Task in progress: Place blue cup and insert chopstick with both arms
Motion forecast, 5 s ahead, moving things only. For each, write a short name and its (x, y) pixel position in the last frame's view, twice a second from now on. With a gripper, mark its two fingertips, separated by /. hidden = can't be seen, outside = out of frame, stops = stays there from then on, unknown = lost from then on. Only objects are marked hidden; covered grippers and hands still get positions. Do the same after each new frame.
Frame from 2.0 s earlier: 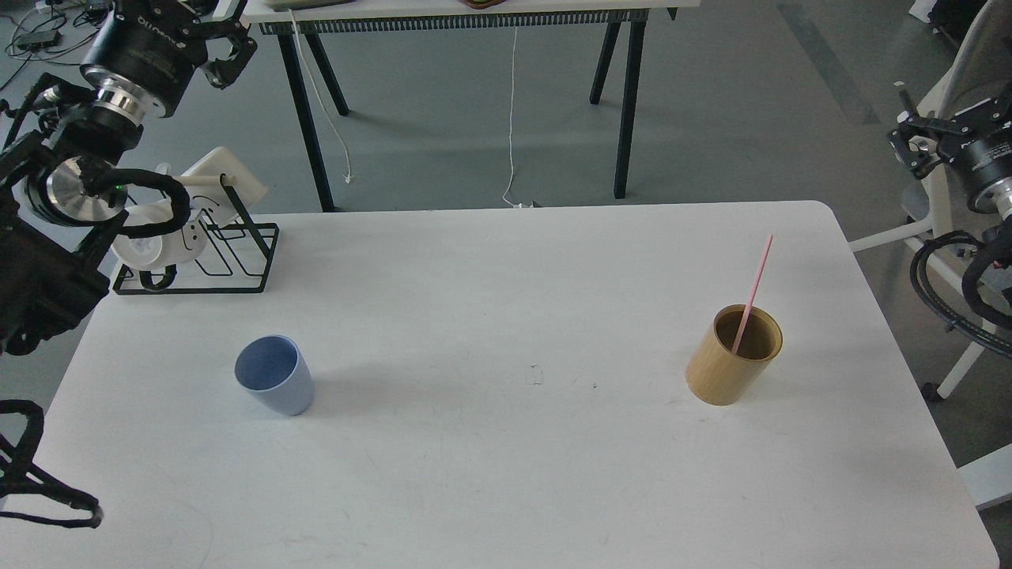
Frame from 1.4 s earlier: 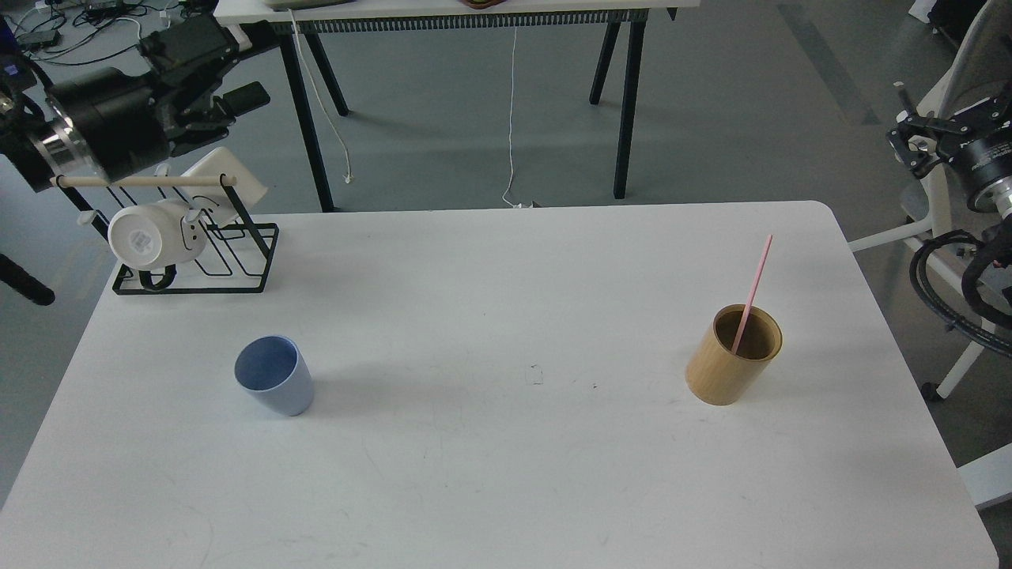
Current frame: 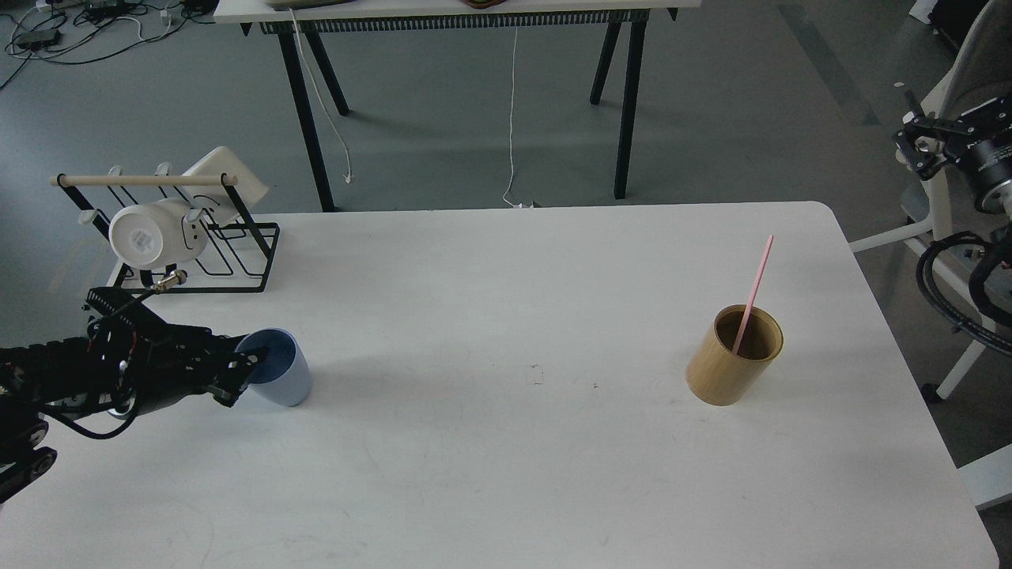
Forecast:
blue cup: (274, 367) (337, 334) (593, 299) (609, 371) (576, 384) (571, 387) stops
robot's left gripper: (254, 347)/(252, 345) (311, 307)/(309, 306) (578, 270)/(576, 268) (595, 345)/(592, 342) (563, 358)/(560, 354) (560, 362)/(550, 349) (586, 303)/(541, 265) outside/(511, 29) outside outside/(251, 25) outside/(263, 32)
robot's right gripper: (1002, 42)/(910, 91) (1005, 43)/(913, 91) outside outside outside outside outside outside/(935, 17) (925, 27)/(896, 102) (830, 159)/(858, 192) (743, 281)/(775, 283)

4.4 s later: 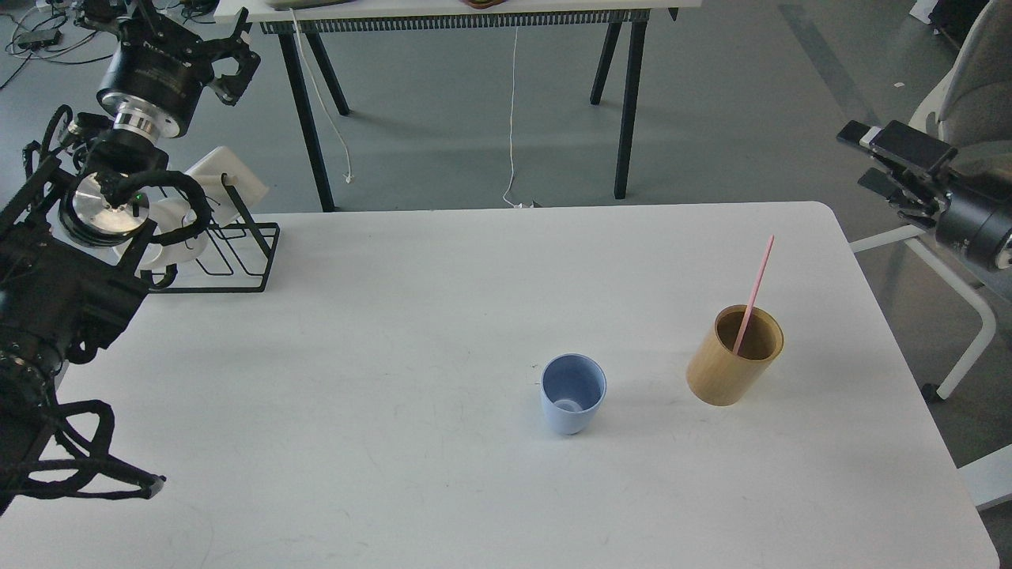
pink chopstick: (748, 310) (748, 310) (754, 311) (756, 311) (770, 269) (780, 210) (676, 273) (578, 334) (575, 348) (565, 355) (563, 356)
robot's left gripper: outside/(251, 18) outside/(262, 32) outside/(263, 45) outside/(258, 46) outside/(256, 50) outside/(254, 48) outside/(257, 47) outside/(259, 47) outside/(248, 48) stops
robot's right gripper: (840, 137)/(860, 178) (753, 274)/(787, 277) (748, 289)/(765, 289) (751, 286)/(752, 286) (761, 253)/(762, 252) (759, 100)/(760, 100) (584, 258)/(585, 258) (564, 305)/(566, 304) (564, 318)/(582, 309) (610, 177)/(651, 172) outside/(812, 54)

